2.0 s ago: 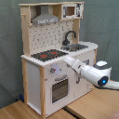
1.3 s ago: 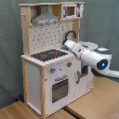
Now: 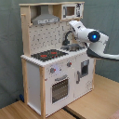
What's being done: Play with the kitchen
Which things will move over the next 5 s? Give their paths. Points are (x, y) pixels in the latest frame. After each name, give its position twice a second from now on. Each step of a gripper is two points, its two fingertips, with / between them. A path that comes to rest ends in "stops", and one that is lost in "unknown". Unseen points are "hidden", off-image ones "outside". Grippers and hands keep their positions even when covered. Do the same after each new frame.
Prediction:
gripper: (71, 28)/(76, 38) (73, 29)/(78, 38) (74, 32)/(80, 40) (75, 33)/(81, 40) (75, 35)/(82, 41) (75, 37)/(83, 42) (76, 38)/(84, 42) (76, 41)/(85, 43) (76, 43)/(85, 44) (75, 45)/(84, 45) (74, 47)/(83, 46)

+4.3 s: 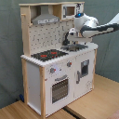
small silver metal pot: (73, 49) (73, 49) (73, 49) (73, 49) (73, 49) (73, 49) (73, 49) (73, 50) (72, 50) (71, 45) (70, 42)
gripper: (75, 44)/(84, 45) (75, 46)/(84, 46) (74, 47)/(83, 47) (73, 49)/(82, 48) (73, 51)/(81, 50) (70, 52)/(78, 51) (70, 51)/(79, 51) (72, 51)/(77, 51) (76, 52)/(76, 52) (76, 45)/(76, 45) (76, 41)/(76, 41)

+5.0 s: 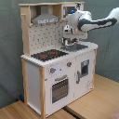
small silver metal pot: (70, 42) (66, 43) (62, 44) (58, 45) (55, 46) (52, 47) (49, 48) (46, 49) (45, 50) (44, 52) (44, 52)
gripper: (76, 41)/(76, 41) (72, 43)/(72, 43) (68, 45)/(68, 45) (64, 48)/(64, 48) (61, 47)/(61, 47) (57, 49)/(57, 49) (54, 51)/(54, 51) (52, 51)/(52, 51) (50, 50)/(50, 50) (49, 53)/(49, 53) (45, 51)/(54, 54)

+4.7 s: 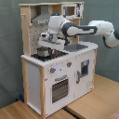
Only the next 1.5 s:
gripper: (49, 53)/(49, 53) (45, 51)/(55, 54) (46, 46)/(56, 49) (44, 39)/(54, 44)

